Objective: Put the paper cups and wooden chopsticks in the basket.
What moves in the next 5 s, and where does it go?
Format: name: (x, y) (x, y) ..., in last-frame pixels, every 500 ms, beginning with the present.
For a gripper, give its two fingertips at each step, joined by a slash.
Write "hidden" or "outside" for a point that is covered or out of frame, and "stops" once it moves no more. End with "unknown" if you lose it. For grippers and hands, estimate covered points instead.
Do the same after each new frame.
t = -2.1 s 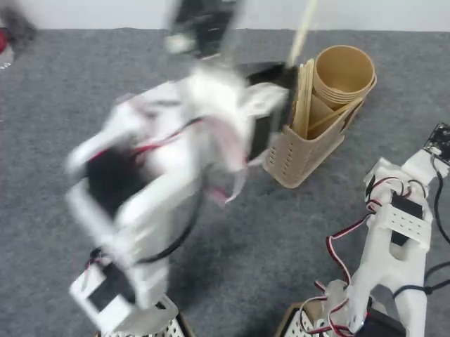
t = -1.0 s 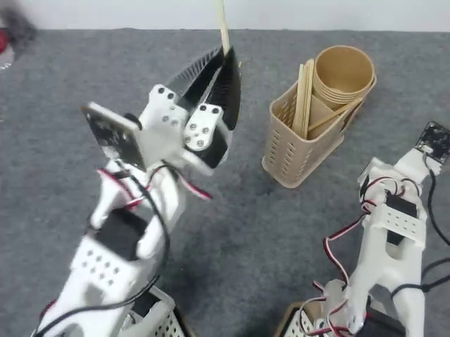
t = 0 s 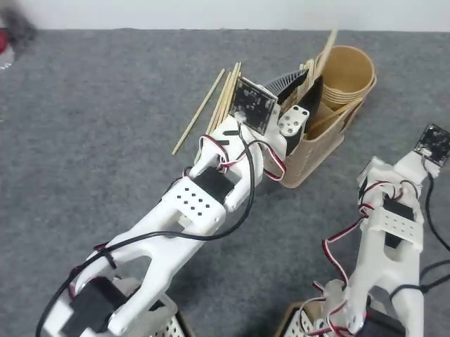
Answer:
wooden chopstick: (313, 84) (319, 131) stops
wooden chopstick: (199, 112) (199, 112) (199, 112) (202, 113) (206, 114) (206, 114) (203, 114) (205, 105) (222, 86) (237, 72) (244, 75)
left gripper: (309, 69)/(323, 75) (264, 68)/(284, 72) (197, 81)/(222, 83) (190, 109)/(211, 113) (179, 112)/(199, 117) (184, 112)/(204, 117) (189, 122)/(203, 126) (192, 121)/(200, 124) (204, 114)/(212, 117) (216, 107)/(225, 110) (231, 95)/(241, 99)

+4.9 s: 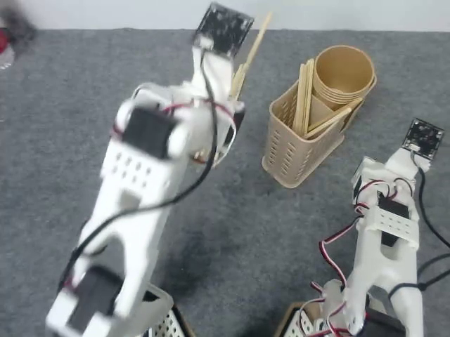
wooden chopstick: (241, 77) (255, 66) (282, 60) (311, 117) (318, 127) stops
left gripper: (227, 100)/(238, 105) (248, 74)/(257, 77) (278, 51)/(285, 55) (311, 65)/(324, 71) (257, 72)/(276, 76) (197, 103)/(218, 108) (198, 111)/(219, 116) (207, 118)/(226, 122) (212, 121)/(231, 125) (206, 123)/(221, 128) (201, 125)/(214, 130)

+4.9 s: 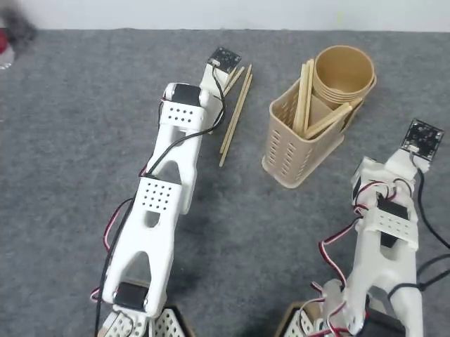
wooden chopstick: (210, 110) (210, 110) (209, 112) (206, 114) (204, 115) (204, 117) (210, 117) (210, 106) (214, 89) (206, 66) (231, 60)
wooden chopstick: (214, 110) (214, 110) (213, 109) (208, 115) (204, 120) (202, 123) (204, 125) (206, 110) (206, 95) (210, 120) (218, 173)
wooden chopstick: (219, 109) (219, 109) (219, 109) (210, 118) (203, 125) (204, 128) (207, 131) (203, 135) (200, 138) stops
wooden chopstick: (236, 109) (236, 109) (236, 109) (236, 109) (236, 109) (240, 111) (257, 119) stops
wooden chopstick: (236, 120) (236, 120) (236, 120) (236, 120) (236, 120) (240, 122) (256, 128) stops
left gripper: (201, 125)/(213, 130) (200, 124)/(216, 129) (195, 124)/(214, 129) (184, 134)/(200, 141) (175, 142)/(189, 152) (174, 144)/(187, 154) (178, 143)/(187, 151) (174, 135)/(182, 142) (171, 127)/(178, 133) (175, 103)/(183, 108) (230, 70)/(241, 73)

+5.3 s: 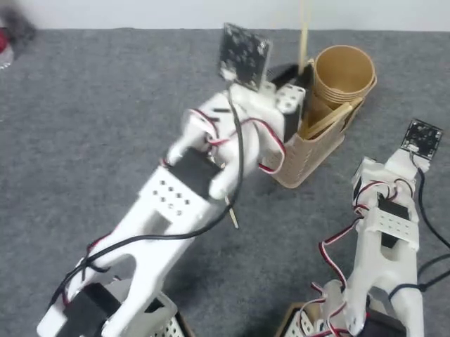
wooden chopstick: (302, 67) (306, 67) (289, 121) stops
wooden chopstick: (219, 174) (219, 174) (219, 174) (219, 174) (219, 174) (219, 174) (198, 167) (187, 151) (201, 112) (261, 24) (314, 71)
left gripper: (298, 64)/(309, 65) (301, 82)/(310, 86) (283, 88)/(302, 94) (193, 103)/(215, 108) (192, 126)/(213, 131) (197, 132)/(219, 137) (193, 135)/(207, 139) (198, 120)/(205, 123) (213, 79)/(222, 81) (260, 0)/(271, 0) (324, 2)/(338, 3)

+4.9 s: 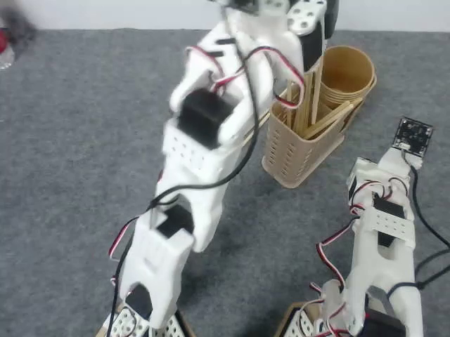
wooden chopstick: (319, 62) (298, 109) (298, 114) stops
wooden chopstick: hidden hidden (197, 134) (197, 134) (197, 134) (197, 134) (197, 137) (198, 144) (199, 131) (213, 73) (299, 63)
left gripper: (325, 0)/(335, 0) (320, 10)/(349, 16) (232, 21)/(264, 28) (211, 74)/(237, 80) (190, 126)/(209, 133) (179, 134)/(198, 140) (179, 141)/(193, 146) (187, 146)/(195, 152) (190, 131)/(197, 136) (214, 64)/(223, 68) (298, 42)/(309, 47)

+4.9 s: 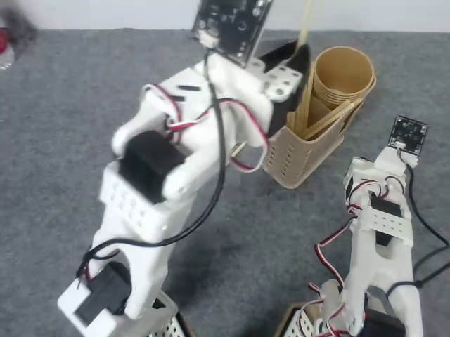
wooden chopstick: (300, 56) (296, 90) (294, 118) stops
wooden chopstick: (258, 119) hidden hidden hidden hidden (257, 122) (255, 130) (248, 133) (223, 67) (265, 61) (291, 63)
wooden chopstick: (257, 128) hidden hidden hidden hidden (255, 131) (252, 138) (250, 141) (250, 141) hidden hidden
left gripper: (297, 40)/(307, 44) (299, 51)/(318, 58) (296, 66)/(321, 74) (270, 93)/(292, 103) (244, 120)/(263, 131) (229, 140)/(243, 150) (229, 149)/(237, 157) (216, 152)/(223, 158) (192, 111)/(200, 116) (247, 95)/(256, 99) (287, 76)/(296, 80)

